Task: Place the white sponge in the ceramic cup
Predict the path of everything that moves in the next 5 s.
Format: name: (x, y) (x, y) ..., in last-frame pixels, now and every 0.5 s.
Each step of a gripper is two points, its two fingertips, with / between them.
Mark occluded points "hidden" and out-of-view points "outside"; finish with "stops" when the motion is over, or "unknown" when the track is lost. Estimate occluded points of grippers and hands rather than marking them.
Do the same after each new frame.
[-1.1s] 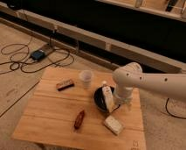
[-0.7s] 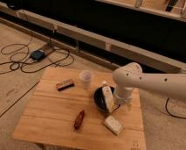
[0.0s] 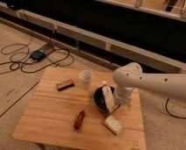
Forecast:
white sponge: (113, 125) (113, 125) (113, 125) (113, 125) (113, 125) (113, 125) (113, 125) (112, 126) (113, 126) (113, 118) (108, 100)
robot's right gripper: (110, 112)/(128, 110) (110, 112)/(128, 110) (110, 112)/(128, 110) (108, 115)/(126, 111) (103, 126)/(119, 121) (103, 128)/(118, 122) (104, 127)/(118, 120) (106, 129)/(116, 123) (113, 125)/(114, 125) (112, 120)/(114, 119) (106, 100)/(108, 100)

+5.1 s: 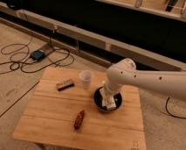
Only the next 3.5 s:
white sponge: (107, 96) (99, 86) (94, 80) (89, 75) (86, 72) (86, 73) (86, 74) (86, 75)
robot's right gripper: (105, 96)/(106, 96) (98, 85)/(100, 85) (95, 77)/(96, 77) (90, 72)/(91, 71) (87, 73)/(88, 72) (83, 74)/(91, 70) (81, 76)/(94, 69) (81, 76)/(94, 69)

